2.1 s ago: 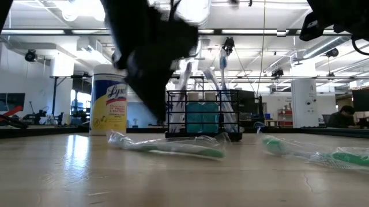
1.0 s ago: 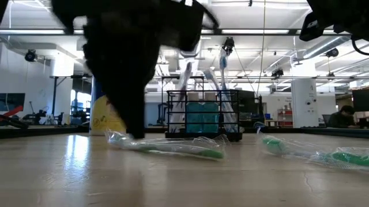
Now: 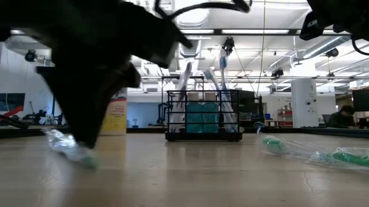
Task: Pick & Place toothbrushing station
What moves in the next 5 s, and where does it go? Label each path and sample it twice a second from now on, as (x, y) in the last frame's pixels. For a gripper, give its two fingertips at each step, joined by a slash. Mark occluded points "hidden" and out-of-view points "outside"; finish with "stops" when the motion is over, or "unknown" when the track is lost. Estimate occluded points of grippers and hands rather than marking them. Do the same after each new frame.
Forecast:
robot's left gripper: (84, 140)/(84, 140) (43, 88)/(43, 88) (26, 145)/(26, 145) (89, 142)/(89, 142) (125, 139)/(125, 139) (118, 22)/(118, 22) (102, 24)/(102, 23) (115, 34)/(118, 18) (113, 89)/(122, 77) (113, 121)/(123, 116) (103, 149)/(112, 151)

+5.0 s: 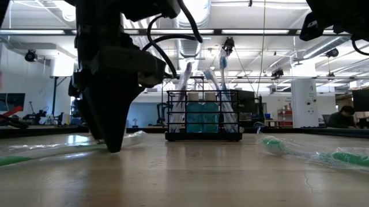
wrapped green toothbrush: (66, 150) (79, 148) (109, 117) (151, 65) hidden hidden hidden (89, 7) (81, 10) (73, 13) (74, 21)
robot's left gripper: (103, 149)/(112, 151) (111, 152)/(114, 154) (145, 125)/(145, 125) (169, 70)/(169, 70) outside outside outside outside outside (71, 11)/(71, 11) (71, 17)/(71, 17)

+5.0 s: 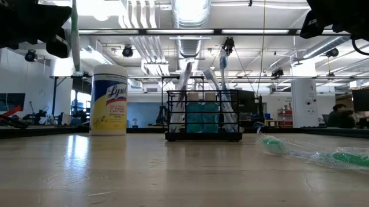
wrapped green toothbrush: (74, 21) hidden hidden hidden (183, 7) (182, 16) (181, 26) (182, 38) (184, 56) (184, 76) (184, 87)
robot's left gripper: (71, 17)/(71, 17) outside outside outside outside outside (172, 13)/(172, 13) (175, 26)/(175, 26) (178, 43)/(178, 43) (181, 65)/(181, 65) (181, 82)/(181, 82)

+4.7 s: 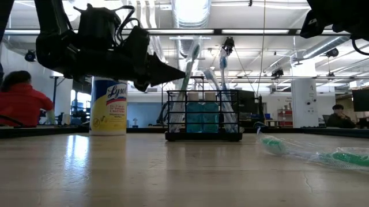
robot's left gripper: (181, 73)/(181, 73) (181, 85)/(181, 85) (180, 85)/(181, 83) (178, 72)/(180, 68) (146, 33)/(144, 30) (107, 8)/(107, 7) outside (86, 15)/(86, 15) (82, 40)/(82, 40) (82, 39)/(82, 39) (83, 44)/(82, 44)
robot's right gripper: outside outside outside outside outside outside outside (297, 3)/(297, 3) (297, 4)/(297, 4) (297, 4)/(297, 4) outside

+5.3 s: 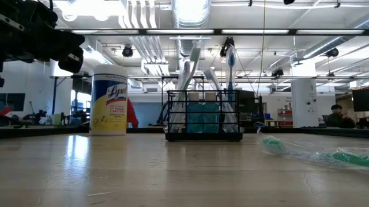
wrapped green toothbrush: (326, 155) (326, 155) (326, 155) (326, 155) (327, 155) (327, 155) (322, 148) (308, 96) hidden hidden hidden
robot's left gripper: (82, 46)/(82, 46) (82, 47)/(81, 47) (82, 47)/(81, 47) (81, 51)/(81, 50) (81, 50)/(80, 50) (81, 51)/(80, 50) (81, 51)/(80, 51) (81, 52)/(80, 51) (81, 56)/(80, 55) (80, 57)/(80, 56) (84, 59)/(83, 58)
robot's right gripper: outside outside outside/(283, 13) (320, 68)/(322, 83) (322, 135)/(322, 136) (341, 198)/(334, 181) (330, 169)/(327, 167) (283, 64)/(282, 65) outside outside outside

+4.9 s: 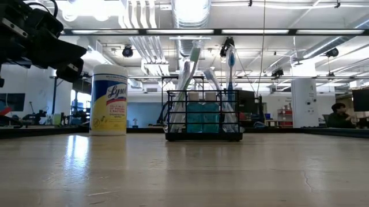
wrapped green toothbrush: hidden hidden hidden (310, 8) (315, 14) hidden hidden hidden (170, 1) (168, 2) (167, 3)
robot's left gripper: (83, 58)/(82, 58) (85, 60)/(84, 59) (85, 60)/(84, 60) (85, 60)/(84, 60) (85, 60)/(84, 60) (90, 63)/(90, 63) (97, 53)/(97, 52) (101, 13)/(100, 12) outside outside outside

